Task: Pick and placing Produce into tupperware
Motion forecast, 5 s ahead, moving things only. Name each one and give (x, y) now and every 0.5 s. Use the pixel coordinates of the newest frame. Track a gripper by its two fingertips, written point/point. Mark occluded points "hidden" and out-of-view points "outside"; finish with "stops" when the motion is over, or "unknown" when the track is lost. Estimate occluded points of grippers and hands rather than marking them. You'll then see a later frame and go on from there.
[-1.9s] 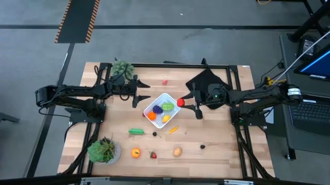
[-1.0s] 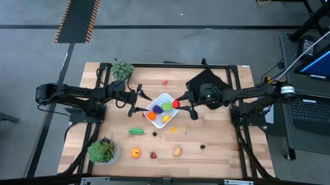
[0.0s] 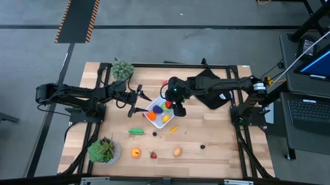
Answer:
red apple: (169, 104) (165, 109) (161, 114) (160, 115) (160, 117) stops
robot's left gripper: (152, 101)/(149, 111) (152, 102)/(149, 111) (152, 102)/(149, 111) (152, 102)/(148, 111) (152, 102)/(148, 111) (152, 100)/(149, 110) (152, 97)/(150, 107) (151, 85)/(152, 94) (152, 77)/(154, 86) (156, 71)/(159, 79) (160, 72)/(162, 79)
robot's right gripper: (169, 108)/(168, 102) (166, 112)/(165, 106) (162, 118)/(161, 112) (161, 119)/(160, 113) (161, 119)/(160, 112) (166, 111)/(164, 103) (173, 103)/(172, 95) (173, 92)/(173, 84) (176, 78)/(178, 70) (174, 74)/(176, 66) (173, 74)/(175, 66)

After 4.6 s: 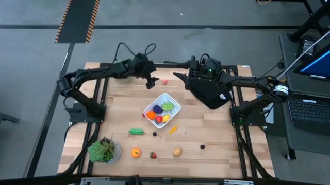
robot's left gripper: (157, 71)/(159, 79) (161, 73)/(163, 80) (163, 74)/(164, 82) (163, 74)/(165, 81) (163, 74)/(165, 81) (164, 71)/(165, 78) (164, 77)/(165, 84) (165, 77)/(165, 84) (165, 78)/(165, 85) stops

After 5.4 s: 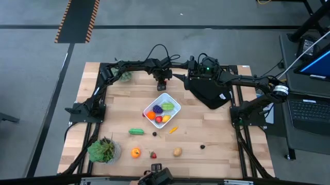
pink raspberry: (165, 82) (165, 82) (165, 75) (164, 67) (166, 73) (168, 78) (172, 82) (169, 86) (167, 94) (165, 103) (165, 106)
robot's left gripper: (165, 81)/(165, 85) (165, 82)/(165, 84) (165, 78)/(165, 80) (164, 67)/(164, 69) (166, 71)/(166, 72) (168, 81)/(167, 82) (172, 83)/(172, 84) (169, 87)/(169, 88) (164, 95)/(164, 96) (165, 104)/(165, 105) (165, 107)/(165, 108)
robot's right gripper: (173, 74)/(175, 67) (173, 74)/(175, 67) (173, 75)/(175, 67) (174, 73)/(176, 66) (182, 73)/(183, 66) (182, 74)/(183, 67) (181, 76)/(182, 68) (181, 79)/(181, 71) stops

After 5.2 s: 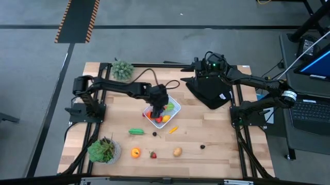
pink raspberry: (166, 107) hidden hidden hidden (173, 113) stops
robot's left gripper: (165, 108)/(165, 109) (165, 110)/(164, 111) (164, 112)/(164, 113) (164, 110)/(164, 113) (163, 106)/(163, 111) (167, 92)/(167, 98) (153, 93)/(153, 98) (142, 105)/(142, 109) (139, 111)/(139, 113) stops
robot's right gripper: (181, 79)/(181, 71) (182, 82)/(182, 74) (181, 82)/(181, 74) (181, 82)/(181, 75) (181, 82)/(181, 75) (185, 83)/(185, 75) (191, 91)/(189, 82) (194, 111)/(191, 103) (197, 128)/(195, 119) (200, 138)/(199, 129) (199, 148)/(200, 139)

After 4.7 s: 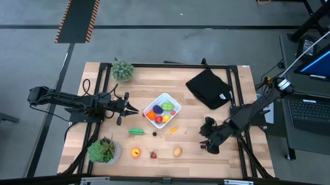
robot's right gripper: (200, 143)/(200, 134) (200, 149)/(201, 140) (200, 149)/(201, 140) (202, 148)/(204, 139) (203, 151)/(204, 142) (202, 151)/(203, 142) (201, 151)/(202, 142) (201, 148)/(202, 144) (201, 148)/(202, 144) (201, 148)/(202, 145) (198, 145)/(199, 142)

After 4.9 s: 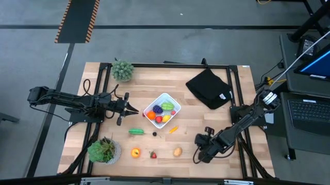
dark blackberry: hidden hidden (180, 122) (180, 116) (180, 109) (179, 104) (176, 104) (174, 103) hidden hidden hidden
robot's right gripper: (199, 146)/(199, 143) (190, 136)/(191, 133) (176, 124)/(176, 120) (176, 116)/(176, 113) (179, 111)/(179, 108) (178, 105)/(179, 103) (174, 105)/(175, 102) (172, 105)/(172, 102) (167, 107)/(167, 105) (166, 111)/(166, 108) (166, 113)/(166, 109)

